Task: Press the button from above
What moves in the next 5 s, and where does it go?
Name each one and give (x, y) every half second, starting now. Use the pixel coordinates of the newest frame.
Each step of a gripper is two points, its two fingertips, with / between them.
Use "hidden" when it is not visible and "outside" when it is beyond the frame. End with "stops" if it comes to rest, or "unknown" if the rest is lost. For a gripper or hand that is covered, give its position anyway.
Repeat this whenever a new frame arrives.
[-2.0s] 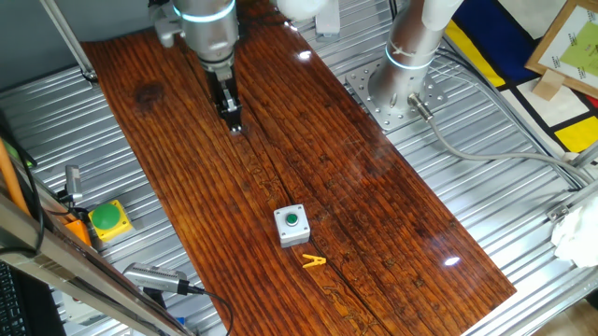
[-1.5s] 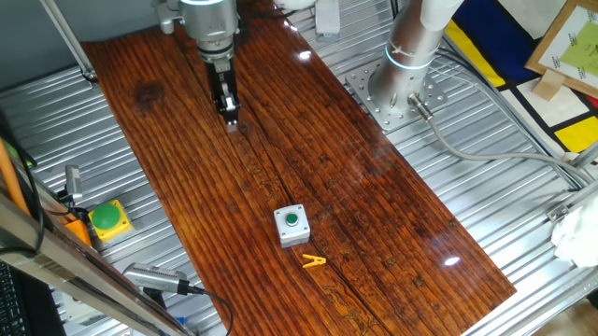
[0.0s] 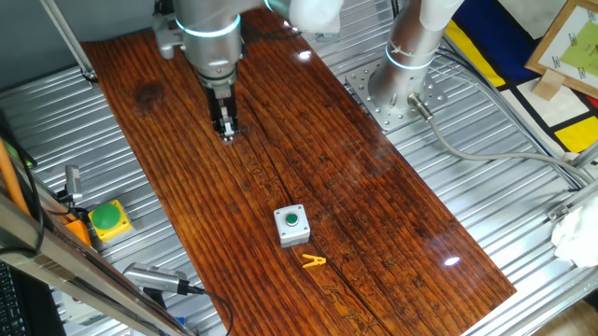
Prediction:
gripper: (228, 143)/(228, 143) (233, 148)/(233, 148) (240, 153)/(240, 153) (240, 158)/(240, 158) (237, 165)/(237, 165) stops

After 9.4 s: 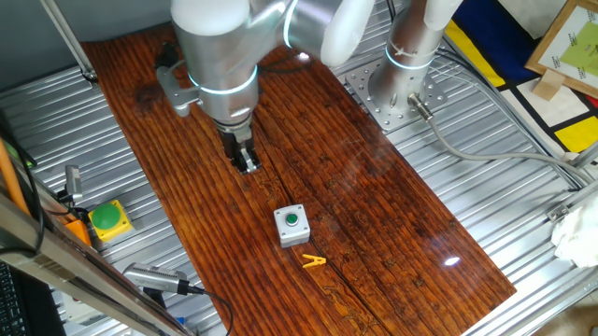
gripper: (242, 169)/(242, 169) (257, 180)/(257, 180) (264, 197)/(264, 197) (270, 202)/(270, 202) (274, 207)/(274, 207) (278, 208)/(278, 208) (283, 210)/(283, 210) (286, 213)/(286, 213) stops

